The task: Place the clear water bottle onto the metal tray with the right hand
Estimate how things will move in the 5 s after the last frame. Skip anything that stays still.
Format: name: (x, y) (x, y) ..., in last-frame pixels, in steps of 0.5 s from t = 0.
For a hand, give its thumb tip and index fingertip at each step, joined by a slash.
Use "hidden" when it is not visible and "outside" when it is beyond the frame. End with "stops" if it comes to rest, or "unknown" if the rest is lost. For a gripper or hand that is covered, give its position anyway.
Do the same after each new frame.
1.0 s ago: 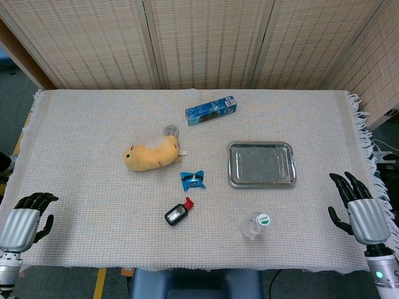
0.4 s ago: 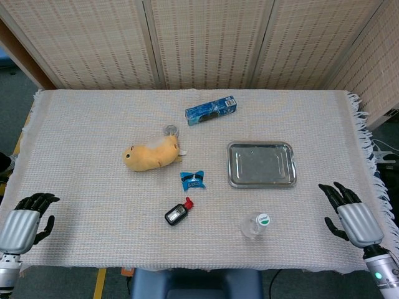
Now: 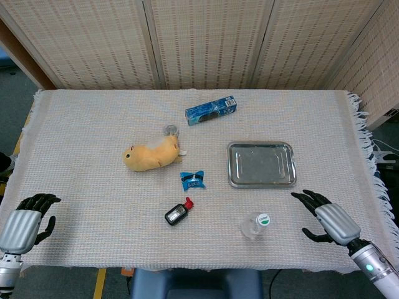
clear water bottle: (254, 226) (254, 226) (254, 226) (263, 206) (281, 168) (280, 168) (273, 174) (282, 167) (272, 177) (271, 178) (263, 169)
left robot hand: (53, 217)/(60, 200) (54, 217)/(62, 201) (54, 218)/(61, 201) (56, 219)/(64, 202) (58, 219)/(66, 203) (58, 219)/(66, 203) (59, 220)/(67, 204) stops
right robot hand: (303, 229)/(292, 194) (275, 242)/(259, 207) (258, 237)/(243, 209) (263, 218)/(255, 196) (283, 183)/(274, 158) (281, 182)/(273, 158) (271, 184)/(266, 163) (280, 183)/(276, 157) (269, 190)/(266, 167) (269, 188)/(267, 166) (258, 182)/(258, 157)

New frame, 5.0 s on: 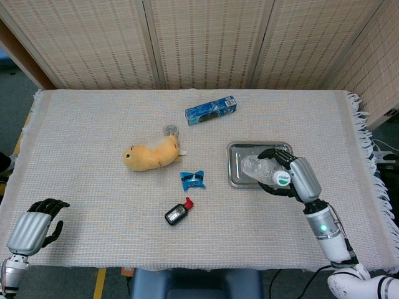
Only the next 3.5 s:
clear water bottle: (263, 169) (276, 163) (274, 163) (278, 159) (274, 158) (272, 158) (267, 157) (267, 157)
right robot hand: (258, 182)/(258, 157) (271, 173)/(273, 151) (269, 174)/(271, 151) (274, 168)/(275, 148) (272, 165)/(273, 146) (270, 166)/(271, 145) (277, 169)/(283, 135) (304, 185)/(307, 151)

